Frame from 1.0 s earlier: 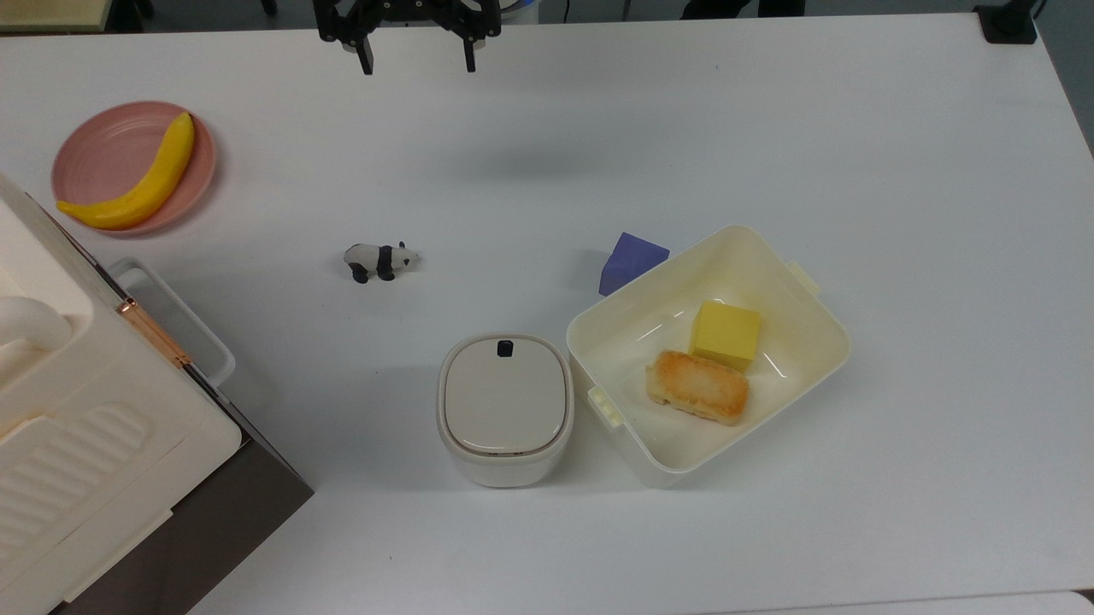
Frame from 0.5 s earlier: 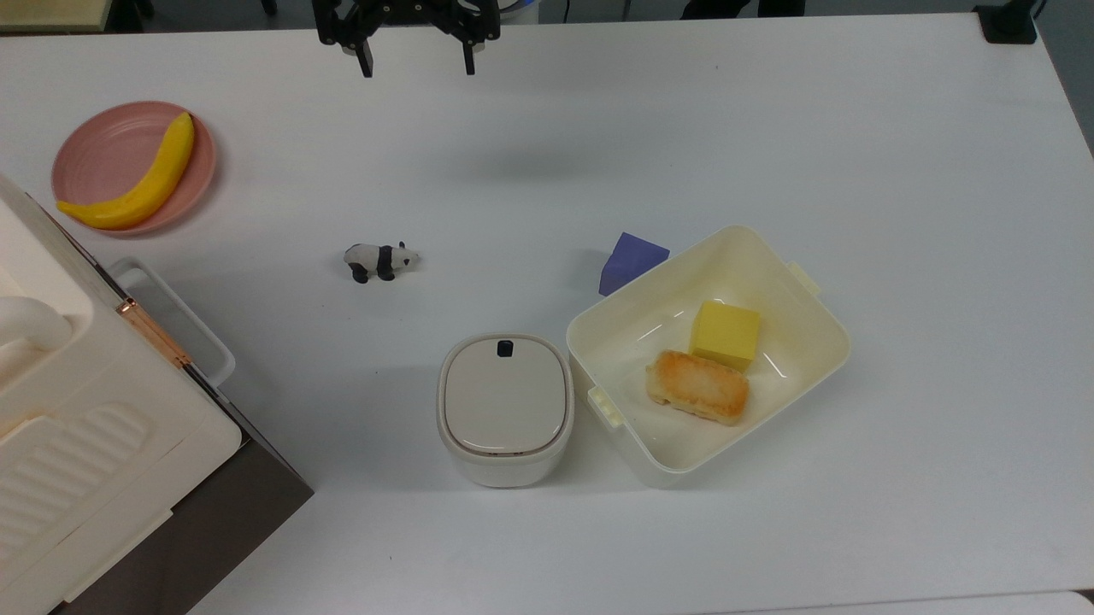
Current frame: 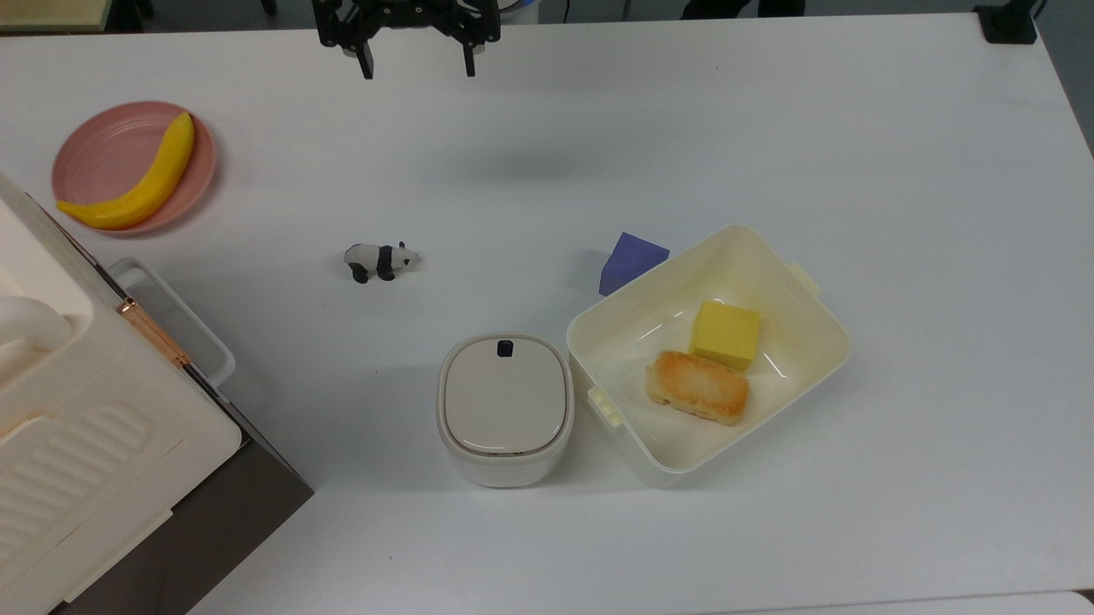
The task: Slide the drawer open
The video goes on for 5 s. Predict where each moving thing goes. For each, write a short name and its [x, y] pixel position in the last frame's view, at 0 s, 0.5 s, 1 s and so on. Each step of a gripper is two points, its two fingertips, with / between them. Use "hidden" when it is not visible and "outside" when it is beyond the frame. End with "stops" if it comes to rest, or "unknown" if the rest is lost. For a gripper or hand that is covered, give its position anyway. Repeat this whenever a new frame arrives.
wooden drawer with white handle: [79, 405] [79, 405] [79, 405] [79, 405] [79, 405] [79, 405] [79, 405] [79, 405] [79, 404] [106, 384] [158, 347]
gripper: [373, 73]/[466, 71] [375, 80]/[467, 78] [379, 89]/[463, 86] [291, 180]/[370, 172] [192, 245]/[267, 223] [169, 300]/[241, 279] [147, 302]/[220, 283] [136, 301]/[210, 283] [145, 304]/[217, 285] [202, 315]/[262, 292] [253, 282]/[308, 254]

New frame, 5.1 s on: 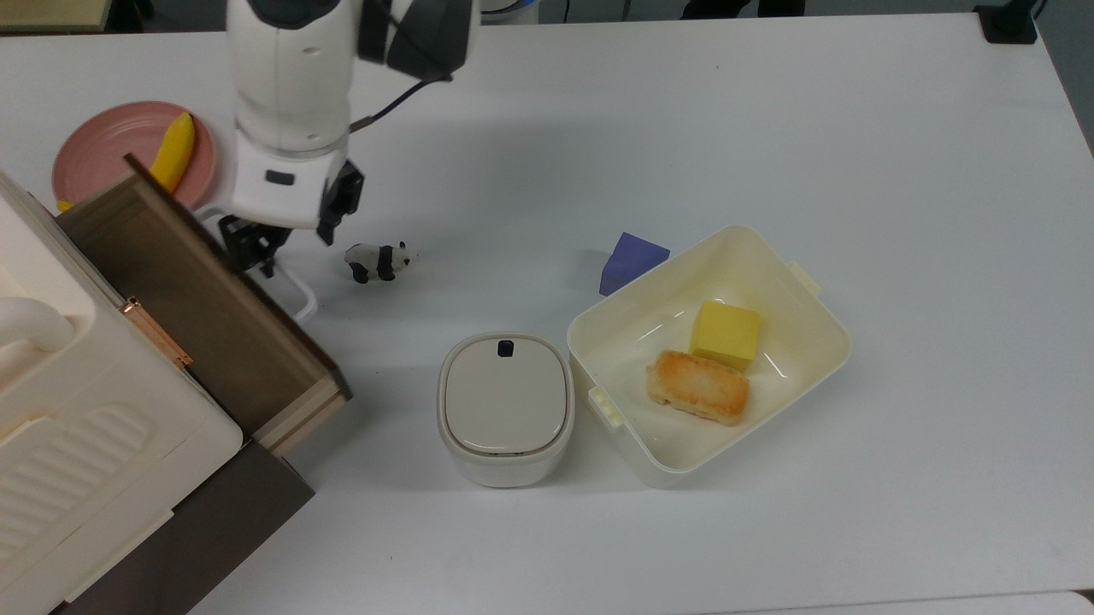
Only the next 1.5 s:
wooden drawer with white handle: [166, 342] [211, 320] stops
gripper: [265, 274]/[320, 245] [315, 254]/[365, 221] [303, 246]/[361, 214] [264, 210]/[346, 188]

